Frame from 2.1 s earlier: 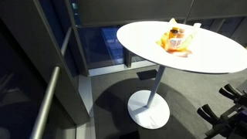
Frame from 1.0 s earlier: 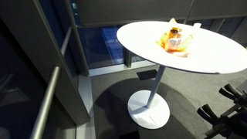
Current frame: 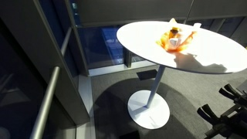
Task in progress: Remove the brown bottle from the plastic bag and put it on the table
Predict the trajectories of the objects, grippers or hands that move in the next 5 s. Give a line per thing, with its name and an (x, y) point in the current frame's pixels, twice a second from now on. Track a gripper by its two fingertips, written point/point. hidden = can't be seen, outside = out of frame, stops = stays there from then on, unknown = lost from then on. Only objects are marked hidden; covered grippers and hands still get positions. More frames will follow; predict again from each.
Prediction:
brown bottle with yellow cap: (173, 36) (173, 36) (173, 36) (173, 36) (173, 36) (173, 36) (173, 36) (173, 36) (173, 36) (173, 35) (175, 26)
gripper: outside (199, 0)/(191, 0) (199, 3)/(190, 3) (192, 15)/(184, 16) (185, 24)/(177, 25) (181, 26)/(172, 27) (179, 27)/(172, 29) (177, 29)/(171, 30) (177, 30)/(172, 31) (176, 29)/(172, 30) (177, 28)/(173, 28)

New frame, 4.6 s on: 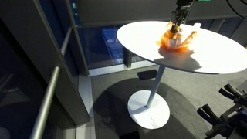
brown bottle with yellow cap: (173, 35) (176, 24) (179, 13) (185, 5) (190, 4) (191, 13) (189, 21) (188, 26) (187, 29) (186, 31) (185, 32)
gripper: (176, 29)/(173, 30) (177, 26)/(173, 27) (181, 10)/(177, 11) outside outside (196, 8)/(191, 7) (194, 16)/(189, 16) (192, 23)/(187, 23) (191, 26)/(186, 26) (193, 15)/(184, 15) (197, 6)/(188, 6)

